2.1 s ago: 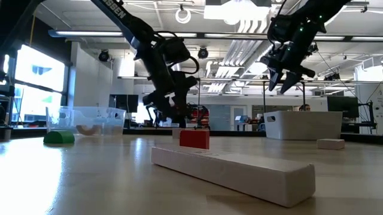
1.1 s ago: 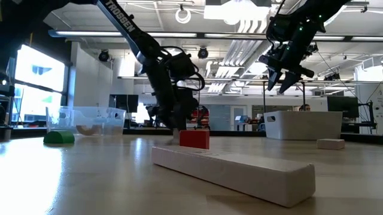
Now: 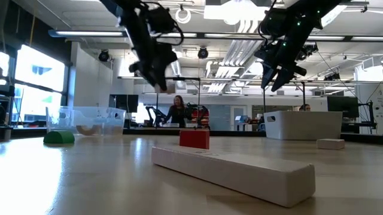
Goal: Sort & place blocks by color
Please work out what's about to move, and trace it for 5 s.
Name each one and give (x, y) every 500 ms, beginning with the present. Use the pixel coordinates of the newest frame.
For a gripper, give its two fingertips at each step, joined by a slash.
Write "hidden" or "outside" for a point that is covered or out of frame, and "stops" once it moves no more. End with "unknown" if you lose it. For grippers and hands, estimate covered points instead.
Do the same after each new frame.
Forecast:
plain wooden block: (165, 88) (121, 90) (100, 101) (90, 112) (89, 119) (88, 126) stops
robot's left gripper: (158, 88)/(162, 88) (110, 83)/(115, 84) (88, 101)/(94, 103) (86, 105)/(94, 107) (85, 106)/(98, 108) (94, 105)/(105, 107) (117, 92)/(126, 93) (130, 86)/(137, 86) (133, 85)/(140, 84) (133, 83)/(142, 82) (134, 83)/(143, 82)
robot's right gripper: (262, 89)/(271, 91) (257, 86)/(266, 89) (255, 84)/(263, 88) (251, 82)/(259, 87) (250, 79)/(258, 86) (264, 79)/(277, 88) (317, 87)/(338, 90) (350, 93)/(367, 93) outside/(377, 96) outside/(369, 109) outside

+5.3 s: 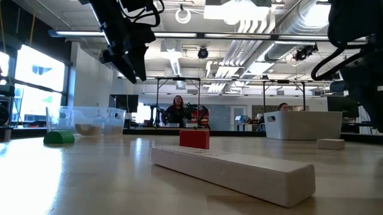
robot's left gripper: (136, 82)/(145, 80) (136, 82)/(145, 80) (136, 82)/(145, 80) (137, 82)/(145, 81) (138, 81)/(144, 81) (148, 75)/(154, 73) (142, 74)/(149, 67) (115, 73)/(124, 63) (48, 72)/(58, 62) outside outside

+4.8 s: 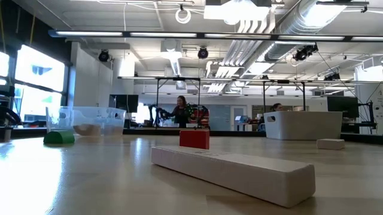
robot's left gripper: outside outside outside outside (5, 81)/(9, 74) (129, 32)/(133, 23) outside outside outside stops
robot's right gripper: outside outside outside outside (348, 4)/(341, 9) outside outside outside outside outside outside

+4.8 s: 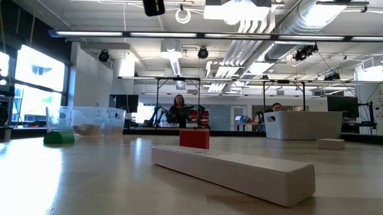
green block: hidden hidden hidden (228, 12) (255, 35) (274, 68) (281, 91) (285, 96) (287, 108) hidden hidden
robot's left gripper: outside outside outside (182, 19)/outside (166, 48)/(172, 38) (164, 50)/(171, 42) (156, 56)/(164, 51) (147, 63)/(156, 59) (144, 64)/(154, 61) (143, 64)/(153, 61) (140, 66)/(150, 64)
robot's right gripper: outside outside outside (224, 22)/(227, 24) (253, 38)/(258, 37) (281, 82)/(285, 79) (283, 99)/(286, 97) (286, 104)/(290, 103) (287, 115)/(291, 115) (290, 122)/(294, 122) (296, 121)/(304, 121)

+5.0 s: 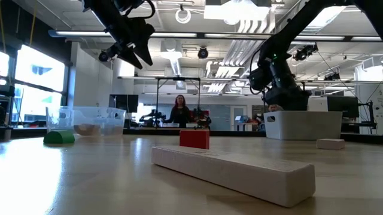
flat wooden block: (330, 144) (330, 144) (330, 144) (330, 144) (330, 144) (330, 144) (330, 144) (330, 144) (327, 144) (323, 142) (278, 108)
robot's right gripper: (296, 121)/(304, 121) (295, 104)/(303, 103) (286, 79)/(292, 83) (302, 72)/(291, 77) (319, 67)/(296, 71) (331, 91)/(303, 94) (347, 118)/(319, 117) (345, 138)/(316, 134) (349, 152)/(321, 147) (344, 151)/(333, 149) (294, 120)/(288, 120)

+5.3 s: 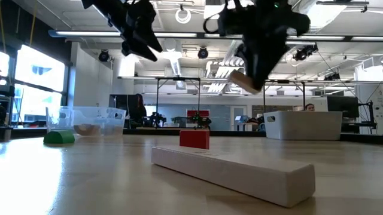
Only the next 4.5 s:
flat wooden block: (245, 82) (206, 40) (195, 24) (187, 14) (182, 9) (182, 9) (176, 22) (162, 42) (136, 66) (110, 91)
robot's left gripper: (156, 60)/(161, 53) (170, 43)/(172, 33) (177, 32)/(179, 21) (181, 22)/(184, 11) (184, 12)/(186, 1) (184, 9)/(185, 4) (183, 13)/(184, 9) (165, 47)/(167, 45) (131, 73)/(135, 73) (109, 89)/(114, 90)
robot's right gripper: (255, 92)/(251, 92) (210, 47)/(210, 49) (199, 32)/(200, 34) (187, 20)/(188, 23) (182, 12)/(183, 16) (181, 10)/(182, 14) (183, 16)/(186, 23) (192, 30)/(195, 33) (203, 42)/(207, 44) (209, 48)/(213, 50)

